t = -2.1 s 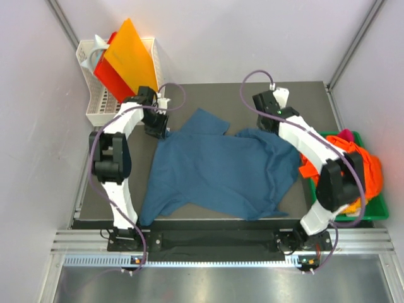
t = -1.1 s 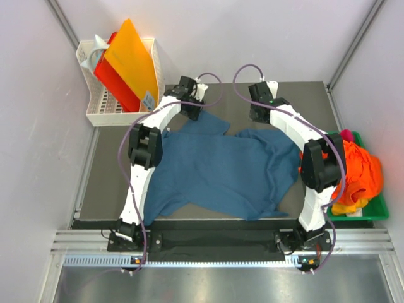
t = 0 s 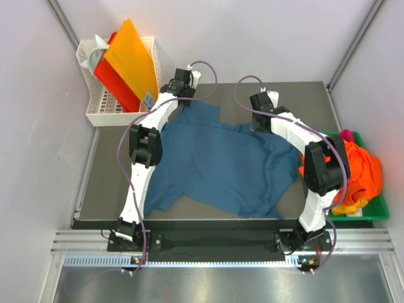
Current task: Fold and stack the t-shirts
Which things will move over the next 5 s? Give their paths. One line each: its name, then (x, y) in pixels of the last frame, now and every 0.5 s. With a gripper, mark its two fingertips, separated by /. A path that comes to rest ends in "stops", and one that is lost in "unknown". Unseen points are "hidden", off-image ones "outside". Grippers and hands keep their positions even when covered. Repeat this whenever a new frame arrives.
robot's left gripper: (186, 103)/(186, 103) (176, 92)/(176, 92) (161, 88)/(175, 93) (164, 89)/(179, 95) (165, 112)/(179, 118) (166, 113)/(180, 118) (166, 113)/(180, 118) (167, 111)/(181, 115) (172, 86)/(188, 89) (175, 98)/(189, 102) (174, 94)/(189, 98)
robot's right gripper: (259, 129)/(270, 130) (260, 129)/(272, 131) (261, 126)/(276, 129) (265, 121)/(276, 124) (284, 118)/(295, 123) (284, 123)/(295, 128) (288, 124)/(293, 126) (295, 126)/(295, 126) (296, 135)/(296, 135) (291, 141)/(291, 141) (290, 143)/(290, 143)

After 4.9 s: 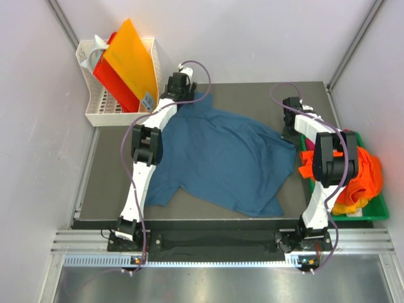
blue t-shirt: (216, 158) (216, 158) (215, 158) (215, 158) (216, 155) (220, 150) (222, 148) (222, 148) (222, 148) (222, 147) (220, 144)
robot's left gripper: (174, 94)/(189, 97) (185, 99)/(185, 99) (182, 109)/(182, 109) (181, 115)/(181, 115) (180, 117)/(180, 117) (177, 108)/(177, 108) (175, 112)/(179, 113) (175, 111)/(179, 111) (176, 145)/(178, 145) (174, 144)/(176, 144) (163, 138)/(164, 138)
robot's right gripper: (290, 143)/(290, 143) (289, 143)/(290, 144) (285, 136)/(286, 136) (268, 137)/(277, 139) (263, 132)/(271, 134) (269, 116)/(277, 119) (270, 111)/(280, 116) (251, 114)/(263, 117) (247, 153)/(259, 155) (240, 147)/(251, 148) (233, 137)/(244, 137)

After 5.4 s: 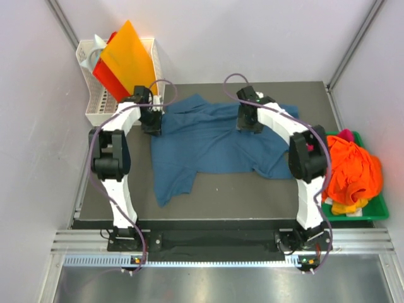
robot's left gripper: (158, 136)/(162, 136) (151, 142)/(154, 142) (147, 159)/(150, 160) (149, 174)/(152, 175) (151, 176)/(156, 178) (157, 178)/(163, 182) (163, 176)/(168, 179) (164, 173)/(170, 175) stops
robot's right gripper: (242, 131)/(254, 132) (259, 147)/(272, 150) (246, 168)/(259, 170) (236, 172)/(249, 172) (228, 179)/(241, 178) (231, 176)/(245, 175) (263, 166)/(277, 171) (278, 166)/(289, 173) (283, 175)/(294, 182) (286, 172)/(293, 178) (288, 172)/(288, 172)

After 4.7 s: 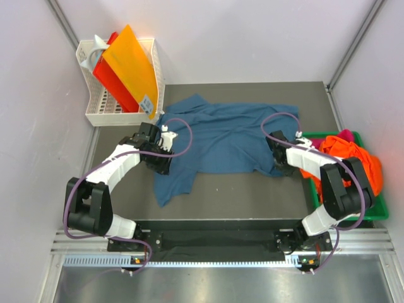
robot's left gripper: (164, 171)/(169, 174) (164, 171)/(169, 174) (150, 171)/(162, 180) (152, 180)/(164, 187) (163, 176)/(173, 176) (154, 168)/(170, 165) (134, 155)/(150, 150) (129, 153)/(145, 149) (135, 150)/(152, 151) (133, 150)/(151, 151) (133, 146)/(150, 146)
robot's right gripper: (287, 172)/(289, 174) (288, 175)/(288, 175) (289, 180)/(289, 180) (284, 177)/(284, 177) (283, 176)/(283, 176) (280, 176)/(280, 176) (281, 175)/(281, 175) (280, 174)/(280, 174) (279, 171)/(279, 171) stops

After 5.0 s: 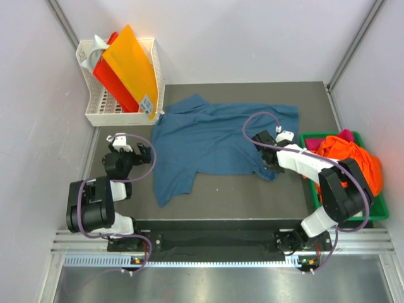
robot's left gripper: (133, 146)/(150, 146) (140, 148)/(158, 150) (141, 145)/(159, 147) (141, 145)/(159, 147) (139, 145)/(158, 147) (143, 123)/(165, 121) (140, 173)/(156, 159) (152, 199)/(164, 187) (157, 200)/(164, 194) (158, 201)/(164, 195) (160, 200)/(161, 200)

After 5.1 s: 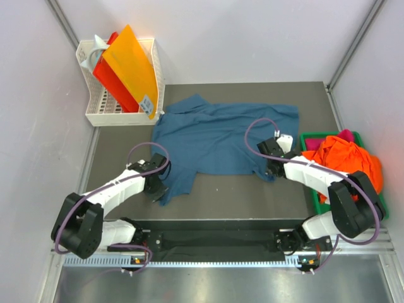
blue t-shirt: (218, 141) (219, 141) (219, 141) (219, 144) (219, 146) (220, 144) (222, 141) (223, 138) stops
robot's left gripper: (161, 199)/(161, 199) (161, 190)/(161, 190) (151, 176)/(151, 176) (140, 180)/(140, 180) (139, 186)/(139, 186) (145, 173)/(145, 173) (147, 157)/(147, 157) (143, 143)/(143, 143) (149, 128)/(149, 128) (155, 120)/(155, 120) (159, 117)/(159, 117)
robot's right gripper: (276, 171)/(276, 171) (277, 169)/(277, 169) (281, 165)/(281, 165) (286, 173)/(286, 173) (291, 179)/(291, 179) (298, 169)/(298, 169) (302, 161)/(302, 161) (298, 157)/(298, 157) (300, 155)/(300, 155) (297, 158)/(297, 158) (296, 161)/(296, 161)

